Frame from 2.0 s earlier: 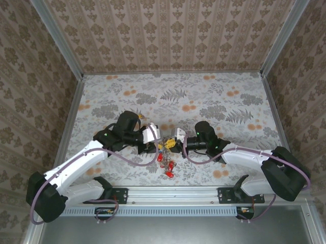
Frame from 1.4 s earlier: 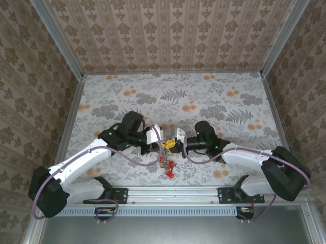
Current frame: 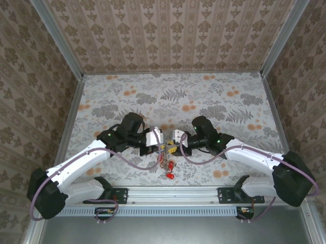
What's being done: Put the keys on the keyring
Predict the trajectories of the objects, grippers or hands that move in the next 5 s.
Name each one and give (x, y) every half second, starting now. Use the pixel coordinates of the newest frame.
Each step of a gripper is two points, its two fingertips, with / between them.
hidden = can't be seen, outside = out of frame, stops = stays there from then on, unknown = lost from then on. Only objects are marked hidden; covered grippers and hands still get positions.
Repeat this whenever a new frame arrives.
large keyring with red-tagged keys: (167, 159) (167, 159) (170, 155) (174, 151) (175, 150) (175, 147) (176, 147) (175, 148) (174, 148) (173, 147) (179, 149)
robot's left gripper: (163, 146)/(163, 146) (164, 145)/(164, 145) (165, 139)/(165, 150) (137, 115)/(152, 127) (118, 122)/(133, 119) (155, 122)/(160, 129) (174, 131)/(174, 137) (177, 135)/(177, 137) (174, 134)/(174, 134) stops
robot's right gripper: (168, 150)/(168, 144) (165, 147)/(165, 144) (166, 146)/(166, 145) (174, 141)/(174, 141) (177, 141)/(177, 141) (178, 135)/(178, 135) (177, 137)/(177, 136) (177, 136)/(177, 136) (179, 140)/(180, 133) (178, 139)/(179, 133) (176, 138)/(177, 133)

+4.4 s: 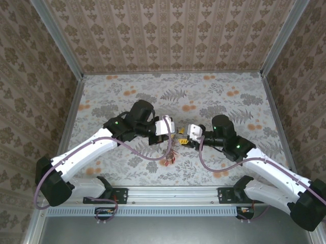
large keyring with red-tagged keys: (172, 147) (179, 148) (178, 149) (174, 148) (174, 150) (173, 149) (168, 148) (162, 147) (156, 147) (143, 147) (136, 145)
robot's left gripper: (173, 135)/(173, 135) (174, 137)/(174, 137) (174, 136)/(174, 136) (172, 132)/(173, 140) (171, 134)/(171, 139) (172, 134)/(172, 138) (172, 136)/(172, 136) (166, 136)/(166, 136) (153, 136)/(153, 136) (139, 136)/(139, 136) (124, 127)/(124, 127)
robot's right gripper: (178, 139)/(179, 133) (177, 138)/(178, 133) (175, 138)/(176, 135) (176, 137)/(176, 137) (175, 137)/(175, 137) (174, 138)/(174, 137) (174, 136)/(174, 136) (177, 141)/(178, 131) (169, 136)/(171, 126) (159, 108)/(165, 104) (146, 113)/(155, 111)

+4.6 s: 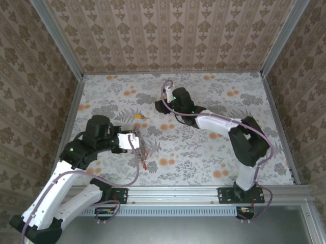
large keyring with red-tagged keys: (141, 147) (135, 144) (129, 141) (132, 141) (136, 141) (147, 145) (162, 145) (167, 142) (170, 142) stops
key with yellow tag: (141, 117) (141, 117) (141, 117) (142, 117) (143, 118) hidden (172, 130) (174, 136) (174, 134) (173, 133) (172, 132)
robot's left gripper: (135, 135)/(135, 135) (123, 127)/(123, 127) (120, 127)/(120, 127) (122, 129)/(122, 129) (125, 131)/(125, 131) (138, 133)/(138, 133) (161, 133)/(161, 133) (168, 131)/(168, 131) stops
robot's right gripper: (156, 103)/(163, 100) (144, 115)/(153, 113) (140, 114)/(146, 113) (142, 115)/(145, 115) (143, 115)/(143, 115) (159, 113)/(159, 112) (176, 127)/(176, 127) (175, 134)/(175, 134) (173, 131)/(173, 131) (172, 130)/(172, 130) (171, 129)/(171, 129)

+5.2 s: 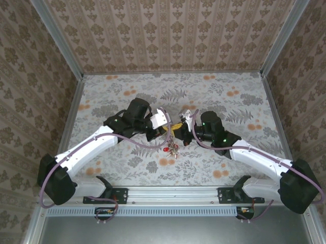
large keyring with red-tagged keys: (172, 142) (172, 142) (172, 142) (166, 141) (158, 139) (155, 141) (157, 145) (155, 147) stops
key with yellow tag: (172, 132) (171, 132) (171, 132) (179, 133) (193, 136) (201, 138) (201, 138) (201, 138) (202, 138) stops
robot's left gripper: (167, 130)/(167, 130) (167, 132)/(167, 132) (166, 131)/(166, 131) (167, 129)/(167, 129) (160, 126)/(160, 126) (148, 127)/(148, 128) (151, 132)/(151, 132) (149, 137)/(149, 137) stops
robot's right gripper: (171, 130)/(171, 130) (169, 130)/(169, 130) (170, 128)/(170, 128) (173, 127)/(173, 127) (185, 124)/(190, 122) (201, 130)/(208, 131) (197, 133)/(204, 137) (196, 133)/(202, 135) (197, 133)/(202, 135) (200, 134)/(202, 135) (201, 135)/(205, 135)

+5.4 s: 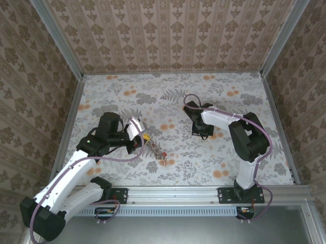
large keyring with red-tagged keys: (155, 148) (160, 146) (166, 145) (173, 144) (175, 143) stops
key with yellow tag: (203, 136) (200, 136) (191, 134) (180, 133) (177, 132) (177, 132) (176, 131) (177, 131) (178, 131) stops
robot's left gripper: (149, 138)/(149, 138) (152, 138)/(152, 138) (162, 135)/(162, 135) (168, 132)/(169, 132) (171, 131)/(171, 131) stops
robot's right gripper: (204, 135)/(204, 135) (200, 128)/(200, 128) (188, 124)/(189, 124) (178, 129)/(178, 129) (177, 130)/(177, 130) (176, 129)/(176, 129) (176, 127)/(176, 127) (177, 127)/(177, 127) (178, 126)/(178, 126) (182, 128)/(182, 128) (178, 128)/(179, 128)

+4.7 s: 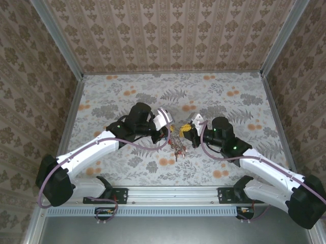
key with yellow tag: (181, 132) (178, 131) (177, 131) (176, 131) (176, 130) (178, 127) (179, 125) (181, 126) (179, 129) stops
robot's left gripper: (172, 130)/(172, 130) (173, 130)/(173, 130) (172, 129)/(172, 129) (172, 129)/(172, 129) (172, 129)/(172, 129) (173, 127)/(173, 128) (175, 127)/(175, 127) (176, 128)/(176, 128) (177, 130)/(177, 130) (178, 131)/(178, 131) (179, 131)/(179, 131)
robot's right gripper: (181, 129)/(181, 129) (178, 128)/(178, 128) (177, 128)/(177, 128) (175, 128)/(175, 128) (175, 127)/(176, 127) (176, 125)/(177, 124) (180, 121)/(180, 121) (181, 125)/(183, 122) (185, 127)/(187, 122) (184, 134)/(185, 128) (179, 134)/(179, 133)

